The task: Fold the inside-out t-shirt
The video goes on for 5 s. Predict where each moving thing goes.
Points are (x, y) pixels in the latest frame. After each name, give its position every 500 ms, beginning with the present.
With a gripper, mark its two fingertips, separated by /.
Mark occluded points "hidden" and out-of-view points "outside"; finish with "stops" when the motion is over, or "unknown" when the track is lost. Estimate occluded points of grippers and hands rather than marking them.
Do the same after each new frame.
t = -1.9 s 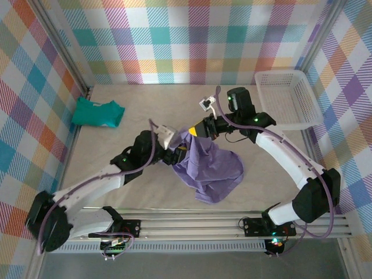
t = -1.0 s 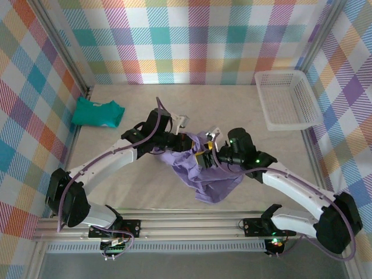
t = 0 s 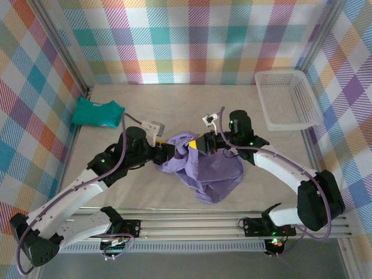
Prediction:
robot's left gripper: (165, 144)/(175, 147) (184, 149)/(185, 150) (185, 141)/(185, 141) (186, 137)/(186, 137) (186, 137)/(186, 137) (183, 134)/(183, 134) (168, 142)/(175, 142) (178, 138)/(182, 140) (174, 135)/(175, 135) (163, 134)/(176, 139) (180, 126)/(190, 130)
robot's right gripper: (190, 143)/(190, 143) (191, 143)/(191, 143) (195, 135)/(198, 132) (203, 155)/(209, 147) (186, 154)/(191, 147) (189, 150)/(189, 149) (188, 129)/(189, 129) (185, 124)/(185, 124) (197, 119)/(197, 119) (193, 117)/(193, 117) (190, 118)/(190, 118)

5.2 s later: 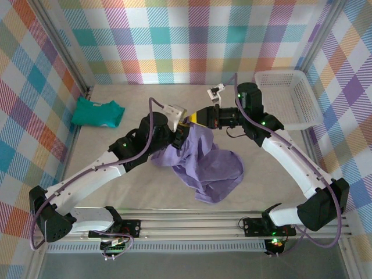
robot's left gripper: (185, 125)/(188, 126) (185, 124)/(185, 124) (183, 124)/(183, 124) (182, 125)/(182, 125) (170, 121)/(171, 121) (170, 126)/(173, 125) (159, 133)/(167, 134) (180, 136)/(186, 138) (187, 133)/(187, 133) (180, 133)/(180, 133) (177, 132)/(177, 132)
robot's right gripper: (190, 119)/(190, 119) (198, 122)/(204, 122) (188, 144)/(199, 140) (188, 132)/(196, 130) (195, 134)/(195, 133) (192, 142)/(192, 142) (191, 140)/(191, 140) (191, 139)/(191, 139) (191, 140)/(191, 140) (195, 138)/(196, 137) (193, 147)/(199, 140)

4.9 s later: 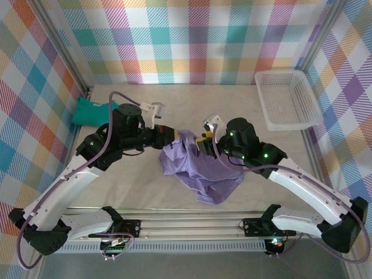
robot's left gripper: (176, 133)/(177, 133) (179, 129)/(180, 129) (178, 128)/(178, 128) (164, 121)/(164, 121) (160, 133)/(167, 134) (174, 144)/(180, 146) (180, 149)/(184, 150) (174, 146)/(174, 146) (183, 156)/(186, 161) (180, 138)/(188, 144) (185, 132)/(185, 133)
robot's right gripper: (197, 141)/(202, 135) (172, 156)/(179, 148) (180, 139)/(183, 138) (190, 140)/(190, 139) (190, 142)/(190, 141) (190, 139)/(190, 139) (192, 140)/(192, 139) (198, 134)/(198, 134) (196, 132)/(196, 131) (196, 134)/(196, 134) (199, 139)/(199, 139)

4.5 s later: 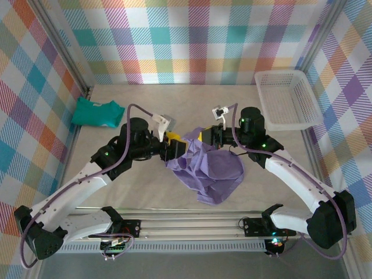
robot's left gripper: (180, 138)/(188, 144) (185, 132)/(185, 132) (187, 125)/(187, 125) (185, 135)/(191, 138) (191, 145)/(197, 148) (195, 146)/(196, 147) (194, 147)/(194, 147) (191, 151)/(191, 152) (178, 161)/(186, 164) (187, 160)/(194, 159) (199, 160)/(199, 160)
robot's right gripper: (196, 134)/(196, 134) (199, 139)/(199, 139) (198, 146)/(198, 145) (198, 143)/(198, 142) (198, 144)/(198, 143) (199, 144)/(199, 144) (199, 144)/(199, 144) (202, 148)/(202, 147) (205, 152)/(205, 151) (205, 150)/(206, 150) (214, 151)/(217, 149)

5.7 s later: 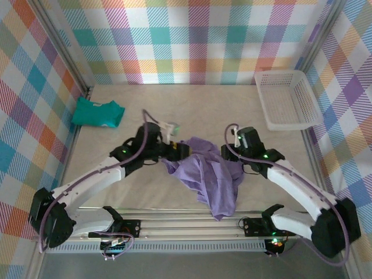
purple t-shirt: (208, 172) (208, 172) (208, 169) (187, 91) (181, 146) (181, 146) (180, 146) (181, 152) (187, 160) (186, 159) (183, 158)
robot's left gripper: (181, 148)/(190, 150) (157, 158)/(169, 152) (170, 143)/(171, 142) (153, 106)/(154, 106) (166, 167)/(167, 166) (161, 162)/(162, 162) (157, 164)/(165, 163) (169, 145)/(184, 153) (180, 147)/(192, 156) (186, 140)/(186, 140) (181, 138)/(181, 138)
robot's right gripper: (223, 149)/(233, 148) (201, 147)/(213, 145) (199, 128)/(200, 128) (236, 99)/(237, 99) (199, 166)/(209, 160) (189, 160)/(192, 158) (193, 145)/(193, 145) (194, 137)/(194, 137) (195, 139)/(195, 138) (212, 138)/(221, 133) (198, 151)/(198, 150)

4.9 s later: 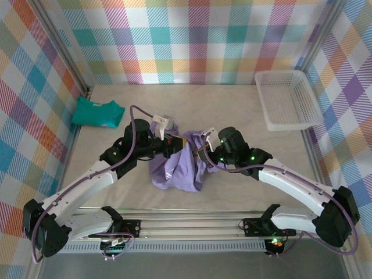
robot's left gripper: (186, 141)/(186, 141) (158, 132)/(171, 133) (180, 146)/(186, 147) (185, 138)/(185, 138) (181, 135)/(181, 135) (177, 133)/(178, 133) (171, 127)/(171, 127) (166, 135)/(175, 138) (180, 139)/(180, 139) (174, 137)/(174, 137) (176, 138)/(176, 138)
robot's right gripper: (198, 152)/(200, 150) (193, 141)/(194, 141) (194, 142)/(194, 142) (203, 139)/(204, 138) (194, 151)/(204, 138) (191, 143)/(193, 141) (185, 140)/(185, 140) (184, 138)/(184, 137) (191, 134)/(191, 133) (195, 142)/(199, 135) (185, 139)/(188, 130)

